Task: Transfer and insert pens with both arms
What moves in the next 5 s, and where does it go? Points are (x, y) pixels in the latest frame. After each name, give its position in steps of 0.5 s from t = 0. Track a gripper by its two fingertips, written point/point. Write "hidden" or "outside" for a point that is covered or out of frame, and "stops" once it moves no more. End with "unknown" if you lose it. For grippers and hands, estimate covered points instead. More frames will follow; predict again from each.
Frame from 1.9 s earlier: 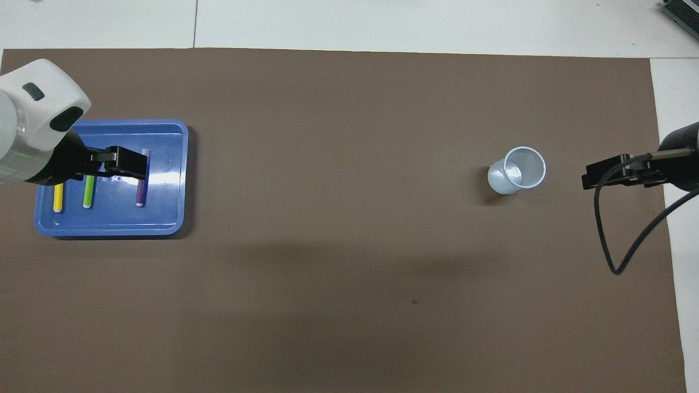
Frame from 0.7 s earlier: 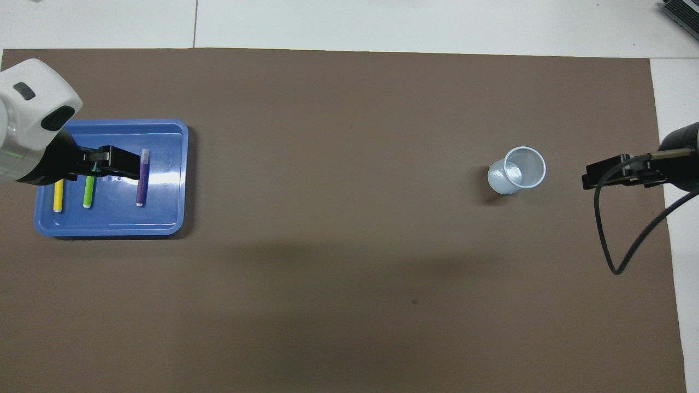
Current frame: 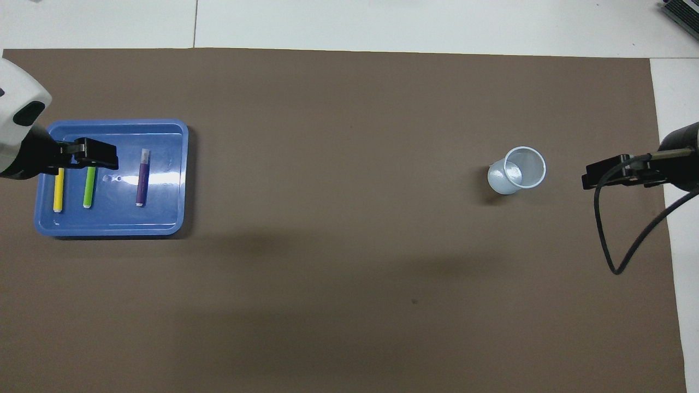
purple pen: (143, 178) (143, 178) (143, 178) (143, 178) (143, 178) (143, 178) (143, 178) (143, 178) (145, 175) (148, 166) (174, 160)
robot's left gripper: (112, 163)/(56, 168) (113, 148)/(63, 150) (128, 144)/(84, 144) (148, 154)/(109, 155) (155, 166)/(117, 165) (154, 170)/(123, 169) (156, 168)/(128, 168) (150, 169)/(137, 169) (146, 167)/(139, 167) (141, 153)/(134, 154) (173, 147)/(166, 151)
robot's right gripper: (645, 180)/(587, 182) (645, 180)/(587, 182) (645, 180)/(587, 182) (645, 180)/(587, 182) (645, 180)/(587, 182) (645, 181)/(587, 182) (639, 190)/(583, 191) (635, 206)/(579, 207) (632, 213)/(577, 215) (626, 210)/(573, 214) (619, 211)/(569, 215)

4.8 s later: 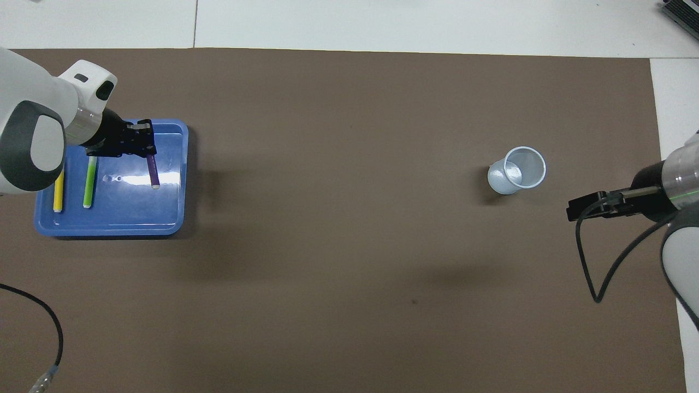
purple pen: (151, 159) (214, 160) (284, 169) (350, 179) (393, 190) (418, 200) (422, 193) (424, 189) stops
robot's left gripper: (155, 148)/(149, 151) (212, 146)/(206, 152) (276, 154)/(272, 161) (346, 166)/(344, 174) (380, 184)/(379, 193) (404, 192)/(403, 201) (407, 183)/(406, 192) (407, 180)/(406, 189) stops
robot's right gripper: (625, 210)/(572, 214) (584, 219)/(542, 219) (526, 218)/(496, 214) (459, 207)/(429, 202) (444, 201)/(415, 199) (448, 195)/(421, 194) (442, 197)/(424, 197) (449, 194)/(434, 193) (447, 193)/(435, 193) (450, 190)/(438, 191) (450, 187)/(438, 188)

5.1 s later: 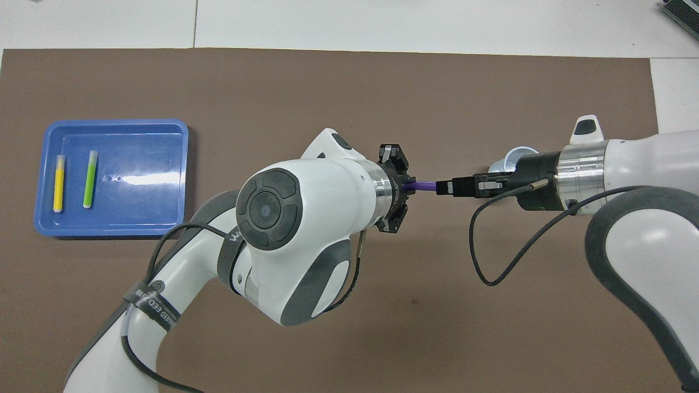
purple pen: (426, 187) (426, 187) (425, 187) (440, 185) (464, 183) (506, 179) (545, 173) (550, 169) (535, 174) (529, 179) (528, 180)
robot's left gripper: (410, 178)/(410, 187) (410, 178)/(410, 187) (410, 178)/(410, 187) (410, 169)/(410, 194) (389, 159)/(388, 190) (326, 144)/(320, 173) (241, 130)/(228, 155) (168, 125)/(153, 143) (112, 136)/(91, 143) (94, 149)/(72, 150) (97, 157)/(80, 157)
robot's right gripper: (450, 187)/(438, 188) (449, 187)/(441, 188) (446, 187)/(439, 187) (446, 187)/(440, 187) (464, 185)/(457, 187) (530, 176)/(522, 179) (584, 170)/(576, 174) (570, 166)/(562, 169) (560, 163)/(549, 168) (576, 160)/(548, 171) (610, 169)/(578, 179)

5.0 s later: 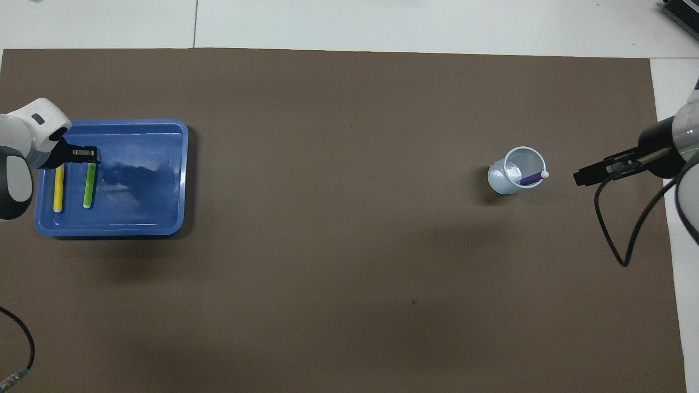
green pen: (91, 179) (91, 179) (90, 179) (83, 177) (93, 165) (147, 155) (223, 149) (341, 163) (396, 153) (418, 161) (432, 171)
robot's left gripper: (96, 157)/(78, 157) (91, 165)/(73, 164) (99, 172)/(82, 171) (92, 172)/(83, 172) (95, 153)/(86, 154) (147, 141)/(140, 146) (247, 133)/(242, 142) (336, 155)/(334, 165) (381, 145)/(382, 156) (405, 155)/(407, 166) (419, 166)/(421, 177)
robot's right gripper: (610, 167)/(578, 178) (592, 176)/(564, 179) (528, 179)/(499, 175) (530, 180)/(503, 175) (530, 181)/(503, 175) (531, 181)/(503, 175) (530, 182)/(502, 176) (506, 163)/(481, 153) (466, 179)/(435, 171) (468, 169)/(436, 164) (464, 167)/(439, 163)

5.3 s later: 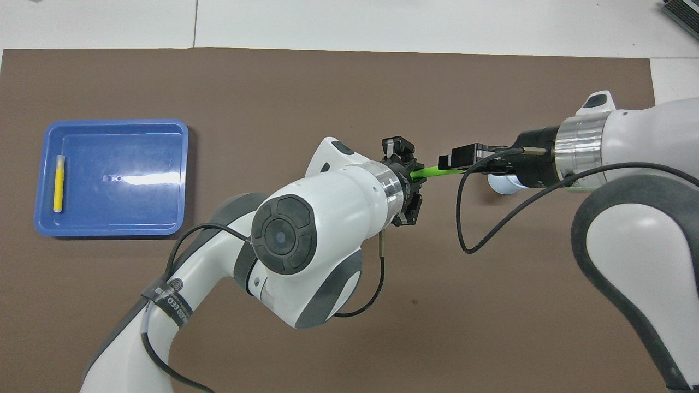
green pen: (434, 171) (433, 169) (434, 169) (435, 169) (435, 169) (440, 173) (474, 178) (531, 174) (533, 173) (529, 177) (525, 181)
robot's left gripper: (420, 164)/(421, 175) (421, 160)/(423, 171) (424, 162)/(426, 173) (424, 161)/(427, 172) (424, 161)/(427, 172) (408, 142)/(415, 173) (339, 111)/(342, 146) (290, 83)/(291, 133) (242, 87)/(230, 136) (179, 115)/(145, 145) (127, 144)/(80, 148)
robot's right gripper: (460, 166)/(441, 163) (459, 166)/(442, 163) (459, 166)/(445, 163) (455, 166)/(447, 164) (455, 166)/(447, 164) (459, 169)/(451, 168) (494, 171)/(484, 173) (561, 164)/(551, 168) (557, 162)/(549, 166) (558, 162)/(539, 170) (593, 152)/(551, 169)

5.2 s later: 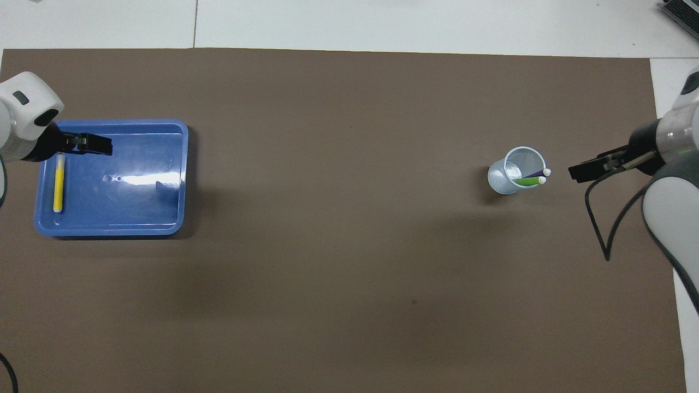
robot's left gripper: (107, 148)/(60, 147) (86, 149)/(40, 141) (83, 160)/(40, 153) (88, 175)/(47, 168) (94, 182)/(53, 176) (96, 181)/(56, 176) (110, 175)/(70, 172) (97, 161)/(54, 157) (89, 172)/(48, 166) (89, 180)/(48, 173) (94, 183)/(54, 176)
robot's right gripper: (620, 154)/(574, 172) (666, 174)/(614, 193) (667, 181)/(615, 197) (666, 185)/(615, 201) (669, 190)/(618, 206) (678, 191)/(625, 206) (685, 194)/(631, 210) (681, 198)/(627, 214) stops

